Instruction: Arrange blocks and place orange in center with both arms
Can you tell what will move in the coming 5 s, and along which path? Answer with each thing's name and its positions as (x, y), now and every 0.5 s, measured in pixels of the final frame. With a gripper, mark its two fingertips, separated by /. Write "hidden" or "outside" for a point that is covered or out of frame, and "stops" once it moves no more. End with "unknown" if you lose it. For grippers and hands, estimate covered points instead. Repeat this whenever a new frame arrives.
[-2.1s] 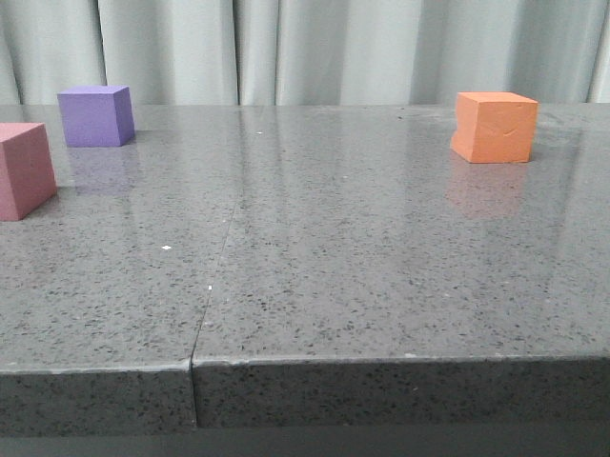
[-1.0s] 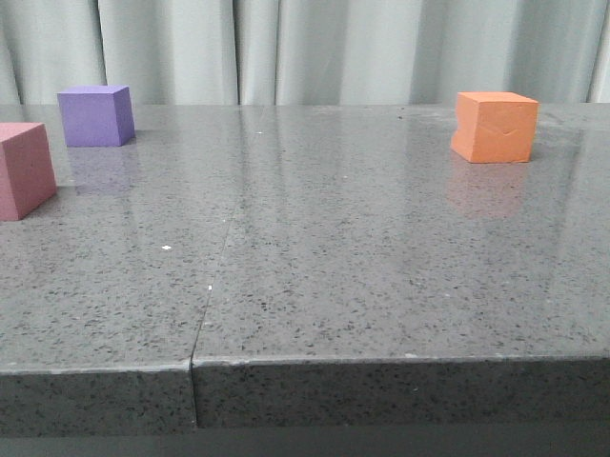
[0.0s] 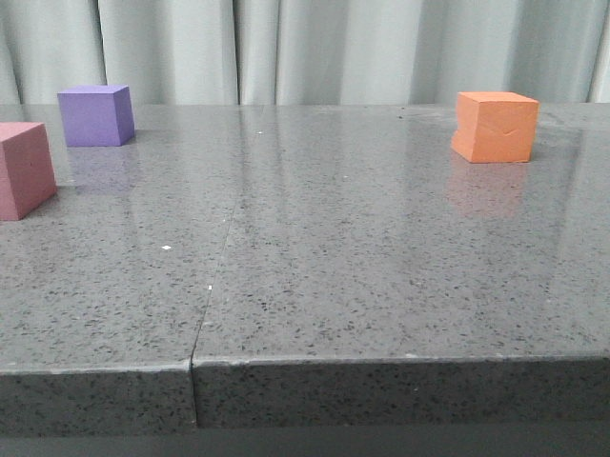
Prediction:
orange block: (495, 127) (495, 127) (495, 127) (495, 127) (495, 127) (495, 127) (497, 126) (484, 105) (436, 77) (327, 93) (308, 136)
right gripper: outside outside outside outside outside (460, 128)/(540, 135) (465, 132)/(538, 135) (453, 112)/(521, 111) (401, 82)/(470, 85) (288, 99)/(357, 110) (269, 143)/(341, 153)

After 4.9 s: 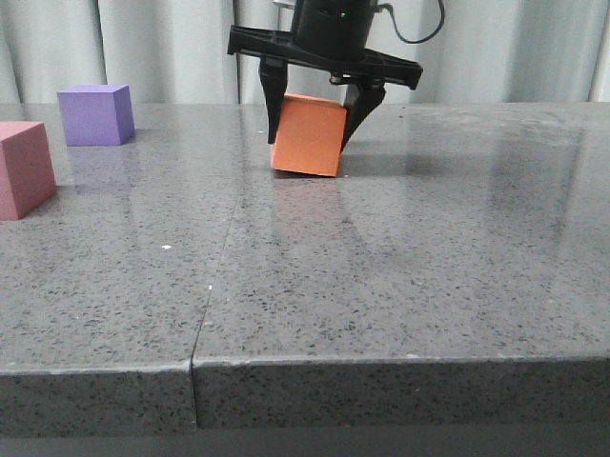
right gripper: (271, 143)/(339, 152) (262, 144)/(346, 156) (253, 90)/(343, 109) (293, 25)/(331, 33) (347, 6)/(360, 7) outside outside outside outside outside outside

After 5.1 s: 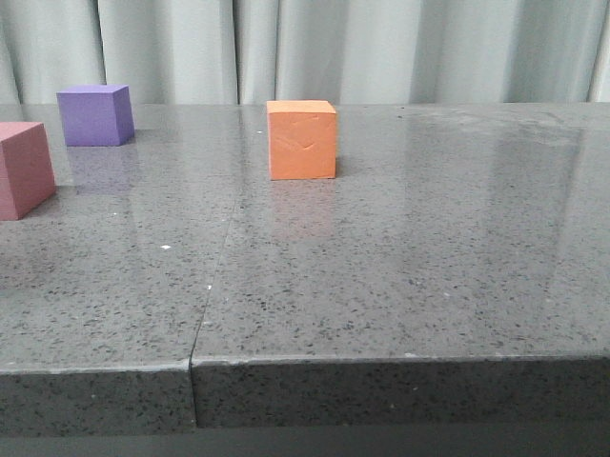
orange block: (302, 139) (302, 139) (302, 139) (302, 139) (302, 139) (302, 139) (302, 139) (302, 139) (302, 130) (282, 104) (189, 104)
left gripper: outside outside outside outside outside (289, 110)/(280, 88) (298, 144)/(288, 116) (299, 158)/(290, 131) (298, 145)/(289, 126) (282, 113)/(263, 98) (199, 113)/(160, 102)

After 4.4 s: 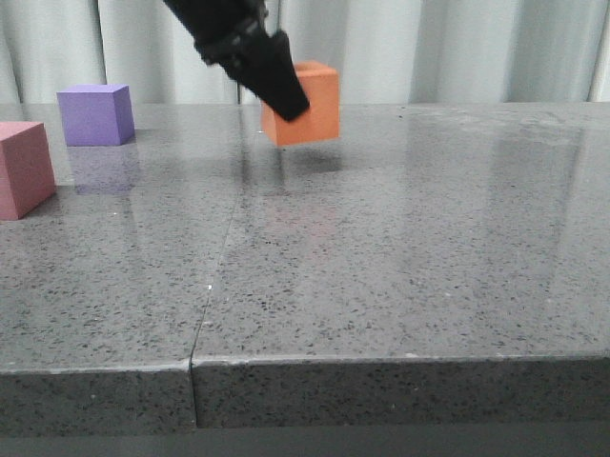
orange block: (301, 104) (207, 104) (114, 104) (53, 115) (47, 131) stops
left gripper: (299, 113)/(284, 97) (215, 113)/(180, 101) (131, 113)/(77, 105) (78, 123)/(12, 118) (75, 139)/(8, 133) (81, 136)/(11, 127) (83, 106)/(8, 94) (71, 51)/(0, 41) outside outside outside

